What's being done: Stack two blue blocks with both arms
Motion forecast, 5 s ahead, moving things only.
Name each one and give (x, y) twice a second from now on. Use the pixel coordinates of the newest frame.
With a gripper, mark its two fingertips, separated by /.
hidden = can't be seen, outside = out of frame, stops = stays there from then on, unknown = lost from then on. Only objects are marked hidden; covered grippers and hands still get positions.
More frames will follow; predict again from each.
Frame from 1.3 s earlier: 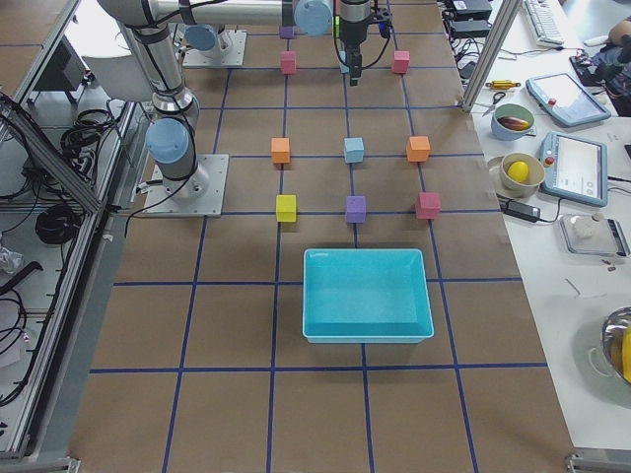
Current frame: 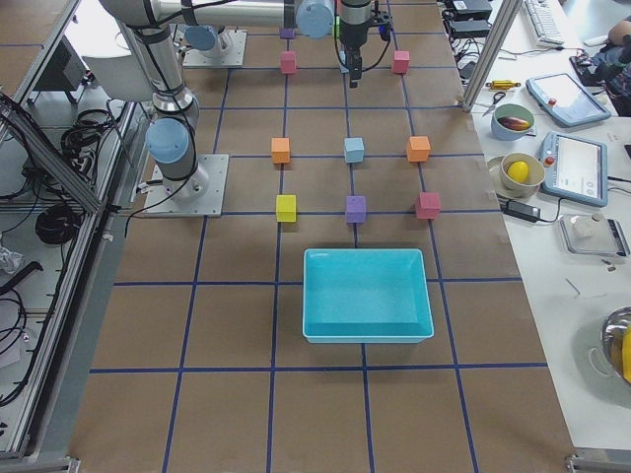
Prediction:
light blue block: (354, 150) (354, 150) (354, 150) (354, 150) (353, 151) (351, 125) (349, 106) (344, 103) stops
light blue block: (348, 61) (348, 61) (348, 61) (348, 61) (348, 61) hidden hidden hidden hidden (345, 66) (344, 74)
right gripper: (354, 88)/(353, 79) (358, 112)/(357, 102) (362, 135)/(361, 125) (365, 156)/(363, 145) (360, 160)/(359, 149) (357, 134)/(356, 124) (355, 114)/(354, 104) (354, 110)/(353, 100) (353, 103)/(352, 93) (355, 91)/(354, 82) (353, 81)/(352, 72)
left gripper: (350, 42)/(349, 35) (349, 47)/(348, 40) (348, 52)/(348, 44) (348, 57)/(348, 49) (353, 64)/(352, 56) (352, 64)/(351, 57) (352, 62)/(351, 55) (354, 53)/(353, 46) (354, 50)/(353, 43) (349, 63)/(348, 56) (346, 78)/(345, 70)

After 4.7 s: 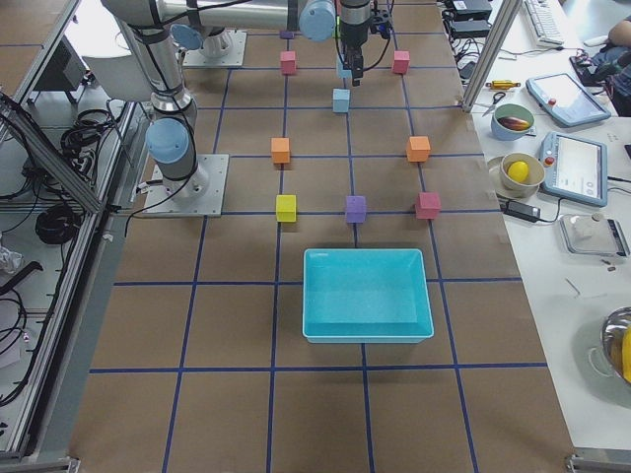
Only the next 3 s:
light blue block: (345, 66) (343, 81) (342, 86) stops
left gripper: (347, 69)/(346, 62) (344, 84)/(344, 77) (343, 90)/(343, 82) (346, 78)/(345, 70) (350, 59)/(350, 51) (353, 48)/(352, 40) (353, 47)/(352, 39)

